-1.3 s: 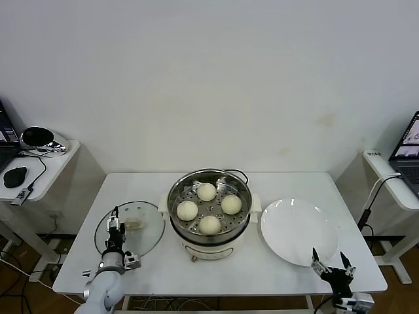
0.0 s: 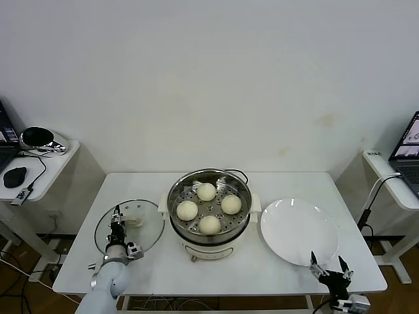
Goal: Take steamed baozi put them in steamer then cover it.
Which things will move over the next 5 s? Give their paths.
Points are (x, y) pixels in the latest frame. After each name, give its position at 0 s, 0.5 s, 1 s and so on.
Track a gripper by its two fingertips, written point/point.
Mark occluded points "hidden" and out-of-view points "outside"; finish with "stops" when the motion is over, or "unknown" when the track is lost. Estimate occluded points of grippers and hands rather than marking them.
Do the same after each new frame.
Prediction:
glass lid with cream handle: (130, 228) (123, 229) (110, 225) (108, 212) (132, 197) (181, 188) (210, 191) (210, 196) (209, 201) stops
robot's left gripper: (119, 204)/(124, 214) (118, 209)/(119, 210) (101, 206)/(102, 208) (80, 189)/(81, 190) (108, 175)/(110, 177) (166, 159)/(167, 161) (205, 163)/(206, 165) (206, 167)/(206, 169) (202, 173)/(202, 175) (205, 177)/(205, 179) (204, 179)/(205, 181)
robot's right gripper: (342, 259)/(316, 253) (341, 261)/(315, 255) (344, 258)/(318, 252) (342, 252)/(316, 246) (342, 250)/(315, 244) (340, 249)/(314, 243) (340, 250)/(314, 244) (340, 249)/(314, 243) (337, 249)/(311, 243) stops

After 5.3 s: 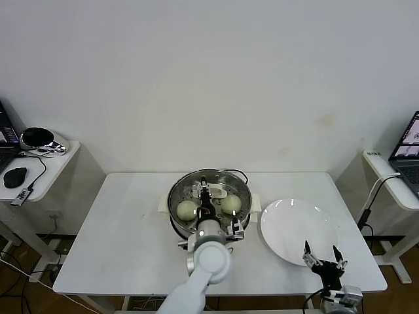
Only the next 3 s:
robot's left gripper: (205, 179)/(206, 184) (206, 175)/(210, 192) (194, 175)/(205, 195) (134, 193)/(162, 207) (120, 238)/(150, 245) (118, 261)/(149, 266) (119, 269)/(150, 273)
robot's right gripper: (336, 248)/(310, 242) (335, 249)/(309, 243) (333, 248)/(307, 243) (329, 249)/(302, 247) (316, 261)/(289, 260) (311, 266)/(283, 267) (312, 265)/(285, 267)

